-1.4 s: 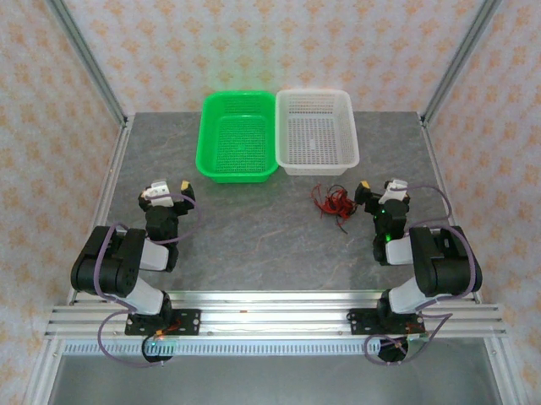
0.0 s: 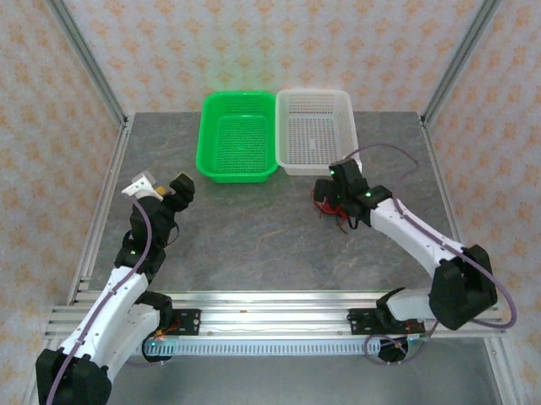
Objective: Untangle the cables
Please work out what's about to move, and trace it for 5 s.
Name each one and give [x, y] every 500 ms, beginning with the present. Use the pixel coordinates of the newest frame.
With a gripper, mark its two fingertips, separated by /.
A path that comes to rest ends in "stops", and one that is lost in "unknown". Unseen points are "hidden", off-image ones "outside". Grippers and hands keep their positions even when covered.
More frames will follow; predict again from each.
knotted red cable: [335, 204] [331, 206] [328, 209] [325, 211] [304, 220] [287, 228] stops
red cable bundle: [334, 204] [331, 206] [328, 208] [325, 209] [305, 218] [290, 225] [292, 228] [294, 230] [296, 231] [294, 229] [292, 227]
black cable: [339, 201] [336, 203] [332, 206] [329, 208] [304, 218] [285, 226] [285, 228] stops
black cable: [339, 204] [336, 207] [332, 209] [329, 212] [305, 222] [287, 230] stops
black cable: [340, 200] [336, 203] [333, 206] [330, 208] [307, 218] [288, 226] [289, 228] stops
robot's left gripper: [162, 187]/[182, 174] [189, 198]/[209, 189] [211, 209]/[233, 202] [219, 211]/[241, 207] [239, 216]/[260, 217] [253, 225]/[277, 227] [267, 225]/[284, 225] [270, 228]/[271, 228] [266, 226]/[266, 226] [242, 216]/[260, 213] [248, 210]/[272, 208]
robot's right gripper: [323, 189]/[353, 193] [329, 198]/[354, 201] [337, 197]/[348, 199] [339, 201]/[339, 201] [314, 218]/[314, 218] [303, 217]/[303, 217] [304, 223]/[304, 223] [312, 225]/[312, 225] [322, 237]/[322, 237] [322, 233]/[327, 235] [311, 223]/[334, 233]

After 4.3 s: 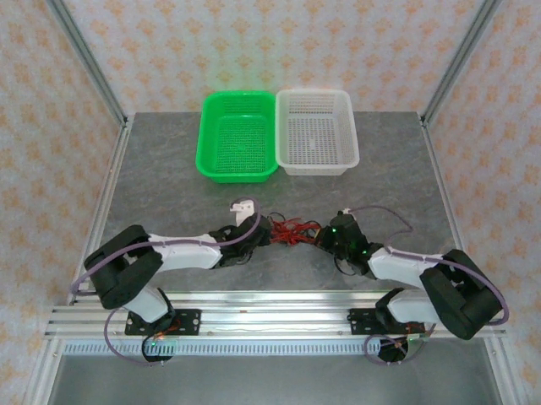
black cable: [290, 231] [287, 233] [289, 233] [290, 233] [290, 233] [289, 233] [288, 234] [289, 234] [290, 234] [289, 237] [287, 242]
robot's left gripper: [257, 226]/[262, 225] [246, 200]/[269, 197] [250, 226]/[274, 224] [249, 225]/[273, 224] [250, 226]/[274, 225] [250, 222]/[274, 222] [249, 222]/[272, 222] [253, 227]/[276, 228] [269, 241]/[291, 245] [259, 233]/[279, 232] [276, 228]/[276, 228]
robot's right gripper: [321, 235]/[321, 235] [315, 223]/[332, 229] [308, 233]/[329, 246] [309, 238]/[324, 249] [306, 233]/[321, 242] [298, 221]/[315, 233] [300, 223]/[316, 233] [303, 221]/[303, 221] [303, 220]/[304, 220] [309, 228]/[309, 229] [303, 236]/[303, 236]

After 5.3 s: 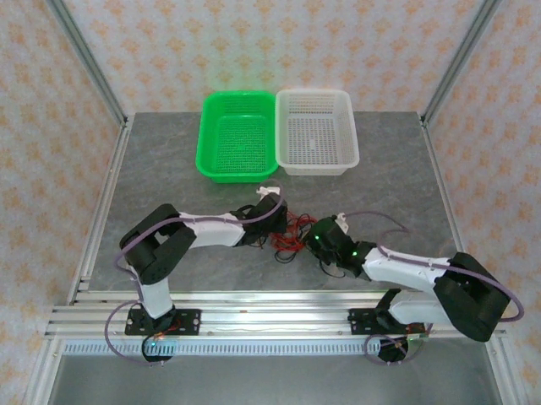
knotted red cable: [289, 235] [293, 226] [295, 221] [292, 222] [293, 220] [298, 216] [300, 216] [300, 217] [302, 218] [301, 219] [291, 222]
red cable bundle: [292, 232] [296, 223] [298, 218] [295, 219] [296, 217] [300, 212] [304, 213] [304, 214] [306, 215] [308, 214] [317, 211]
black cable: [292, 234] [293, 228] [295, 224] [294, 225] [294, 222] [296, 218] [298, 220] [298, 221] [300, 222] [303, 220] [312, 213]
black cable: [287, 245] [289, 237] [291, 233] [292, 235] [292, 235] [292, 230] [292, 231] [292, 233] [294, 235] [296, 232] [299, 222]
black cable: [294, 232] [297, 225] [298, 222] [297, 223] [298, 221] [301, 216] [303, 217] [303, 218] [305, 219] [308, 217] [317, 212]
robot's left gripper: [279, 215]/[280, 215] [287, 199]/[288, 199] [292, 196]/[293, 197] [288, 180]/[303, 188] [279, 177]/[298, 185] [299, 224]/[307, 225] [296, 224]/[304, 224] [294, 227]/[308, 226] [299, 230]/[311, 230] [304, 232]/[305, 232] [287, 220]/[287, 220]
robot's right gripper: [307, 237]/[309, 239] [316, 222]/[337, 230] [308, 219]/[328, 223] [316, 219]/[316, 219] [321, 224]/[322, 224] [320, 221]/[320, 221] [322, 223]/[322, 223] [322, 224]/[322, 224] [323, 225]/[323, 226] [324, 226]/[324, 226] [336, 212]/[337, 212]

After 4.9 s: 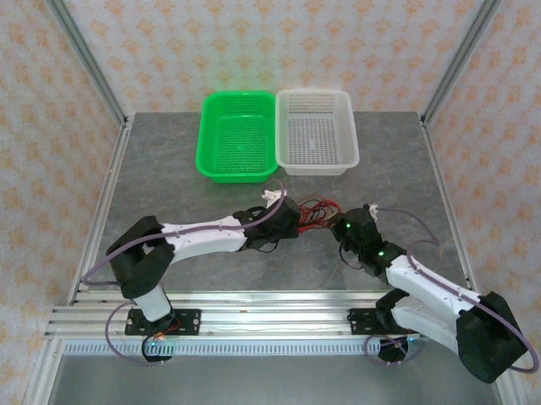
knotted red cable: [293, 222] [280, 222] [269, 225] [263, 230] [260, 227] [256, 227] [231, 230] [215, 237] stops
red cable bundle: [314, 213] [328, 205] [316, 216] [309, 222] [309, 222] [311, 221] [301, 211] [317, 207] [321, 210] [326, 213] [330, 213]
black cable: [309, 214] [324, 207] [314, 216] [309, 220] [309, 220] [310, 220] [310, 213] [327, 208] [326, 210] [327, 213] [332, 213]
black cable: [298, 223] [306, 219] [299, 226] [294, 231] [294, 231] [294, 233] [287, 231] [294, 228] [296, 231] [298, 235] [302, 235]
black cable: [314, 213] [327, 206] [319, 219] [314, 224] [314, 224] [315, 225] [315, 218] [331, 213] [332, 214] [334, 215] [339, 215]
robot's left gripper: [290, 223]/[290, 223] [257, 223]/[257, 223] [244, 220]/[244, 220] [253, 224]/[253, 224] [261, 223]/[261, 223] [257, 222]/[257, 222] [238, 225]/[238, 225] [216, 229]/[219, 228] [229, 225]/[239, 222] [269, 219]/[282, 219] [291, 228]/[305, 231]
robot's right gripper: [333, 218]/[333, 218] [355, 201]/[355, 201] [347, 207]/[349, 208] [319, 204]/[335, 212] [285, 216]/[294, 232] [278, 224]/[284, 237] [287, 209]/[287, 209] [320, 192]/[320, 192] [313, 205]/[314, 206] [298, 200]/[316, 207] [343, 186]/[360, 194]

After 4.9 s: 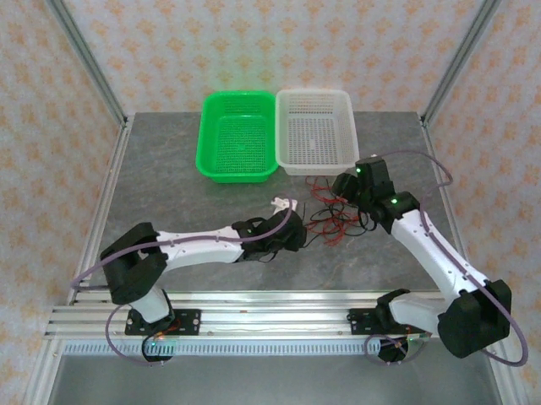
red cable bundle: [330, 213] [330, 213] [330, 213] [330, 213] [326, 215] [313, 217] [311, 215] [322, 213] [328, 209] [335, 207] [345, 209]
black cable: [332, 213] [331, 213] [330, 213] [330, 213] [323, 211] [307, 206] [281, 185] [257, 156] [259, 135] [257, 123] [249, 130]
black cable: [302, 235] [302, 235] [302, 235] [302, 235] [298, 236] [280, 238] [279, 235] stops
black cable: [339, 215] [339, 214] [339, 213] [339, 213] [334, 213] [317, 215] [308, 213] [314, 210] [318, 209] [323, 209] [331, 211]
robot's left gripper: [288, 228]/[302, 231] [294, 225]/[306, 229] [293, 221]/[303, 225] [296, 223]/[296, 223] [301, 210]/[301, 210] [285, 183]/[285, 183] [254, 151]/[254, 151] [205, 101]/[205, 101] [203, 50]/[203, 50] [163, 30]/[163, 30] [177, 34]/[177, 34]
robot's right gripper: [339, 184]/[357, 193] [338, 205]/[353, 212] [336, 205]/[351, 212] [337, 206]/[348, 211] [329, 210]/[341, 216] [334, 223]/[341, 227] [349, 222]/[349, 222] [369, 214]/[369, 214] [378, 214]/[378, 214] [391, 212]/[391, 212] [392, 202]/[399, 207]

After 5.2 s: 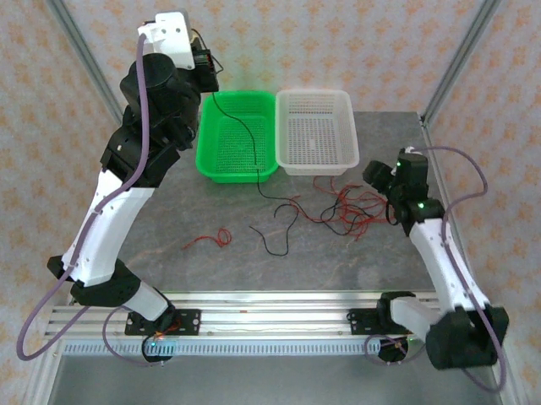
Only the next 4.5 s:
black cable: [246, 132] [247, 127] [244, 124] [242, 122] [234, 118] [190, 103] [217, 115] [252, 132] [243, 137] [241, 143]
black cable: [334, 213] [334, 213] [334, 213] [334, 213] [331, 211] [335, 204] [329, 206] [323, 209] stops
robot's left gripper: [186, 37]/[186, 37] [198, 45]/[198, 45] [189, 43]/[189, 43] [187, 42]/[187, 42] [175, 41]/[175, 41] [152, 27]/[152, 27] [174, 38]/[174, 38] [220, 51]/[220, 51] [237, 75]/[237, 75] [245, 112]/[245, 112]
robot's right gripper: [372, 169]/[390, 178] [293, 194]/[312, 184] [272, 189]/[289, 175] [257, 175]/[272, 163] [268, 172]/[268, 172] [292, 199]/[292, 199] [289, 196]/[302, 194] [281, 155]/[292, 160] [299, 111]/[308, 121] [279, 119]/[288, 130]

